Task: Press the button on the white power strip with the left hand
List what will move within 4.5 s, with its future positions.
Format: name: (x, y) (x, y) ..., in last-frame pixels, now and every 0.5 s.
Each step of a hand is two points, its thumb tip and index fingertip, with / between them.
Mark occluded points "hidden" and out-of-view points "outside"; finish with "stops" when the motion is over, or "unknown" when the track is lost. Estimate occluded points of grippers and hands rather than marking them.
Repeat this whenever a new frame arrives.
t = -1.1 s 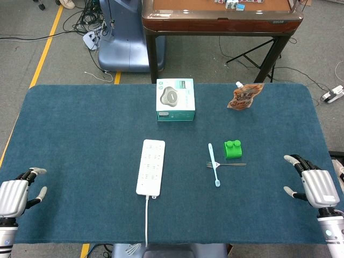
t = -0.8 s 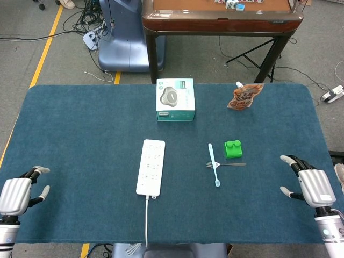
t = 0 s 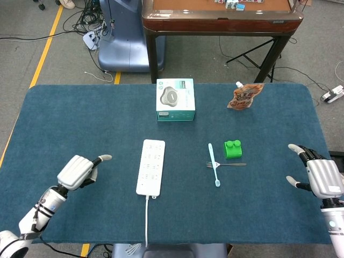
left hand: (92, 173)/(111, 157) (118, 180)/(139, 170) (122, 186)/(142, 179) (129, 190)/(149, 182) (133, 192)/(152, 185) (134, 192)/(153, 185) (132, 192)/(151, 185) (131, 191)/(150, 184) (120, 183)/(138, 172) (103, 172)/(120, 156)
right hand: (286, 177)/(289, 146) (286, 178)/(288, 147) (287, 178)/(288, 146) (285, 179)/(286, 148) (285, 180)/(286, 149) (284, 181)/(285, 150) (283, 181)/(284, 151) (281, 181)/(283, 151) (281, 180)/(282, 150) (281, 179)/(281, 148)

